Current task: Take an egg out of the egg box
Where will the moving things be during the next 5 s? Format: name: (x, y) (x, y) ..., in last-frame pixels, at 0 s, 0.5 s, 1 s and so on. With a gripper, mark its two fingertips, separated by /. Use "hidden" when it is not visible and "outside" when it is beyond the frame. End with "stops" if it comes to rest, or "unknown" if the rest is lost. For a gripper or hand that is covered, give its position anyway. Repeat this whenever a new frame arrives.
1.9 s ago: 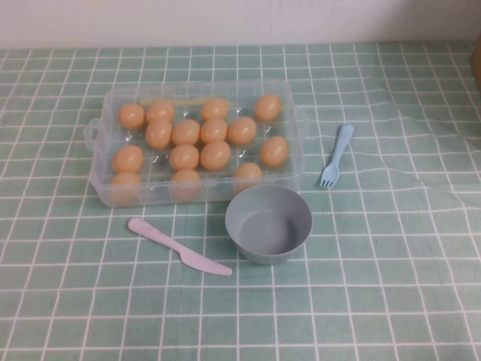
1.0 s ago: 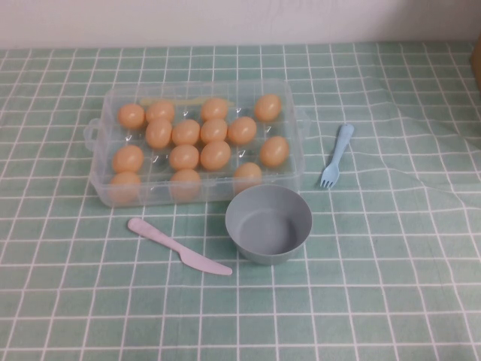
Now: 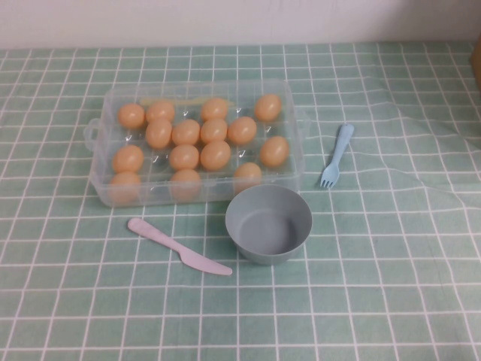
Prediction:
robot's left gripper: outside outside outside (92, 196)/(92, 196) (124, 138)/(124, 138) (116, 151)/(122, 156) (121, 145)/(136, 161) (122, 143)/(137, 159) (122, 149)/(136, 166) stops

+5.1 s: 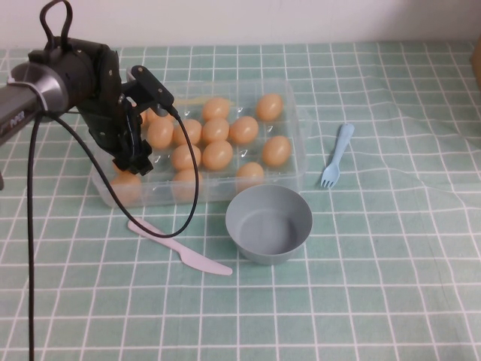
brown egg: (130, 159) hidden hidden hidden (234, 194) hidden hidden hidden hidden (252, 224) (252, 224)
robot's left gripper: (124, 152)/(137, 167) (124, 133)/(139, 148) (127, 100)/(145, 115) (138, 102)/(156, 117) (211, 168)/(227, 190) (260, 211)/(273, 233) (263, 210)/(274, 231) (251, 208)/(263, 228) (248, 206)/(265, 235) (253, 155)/(260, 166) (177, 202)/(177, 202)

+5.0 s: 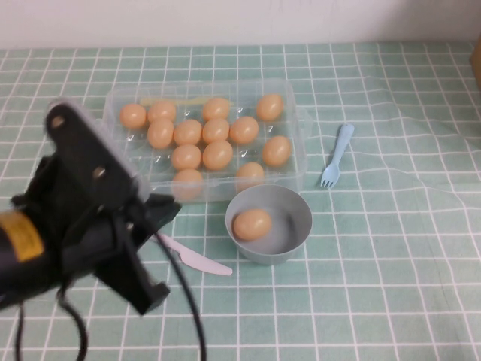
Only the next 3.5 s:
robot's left gripper: (172, 208)/(172, 209) (155, 238)/(155, 238) (67, 238)/(68, 238) outside (2, 346)/(2, 346) stops

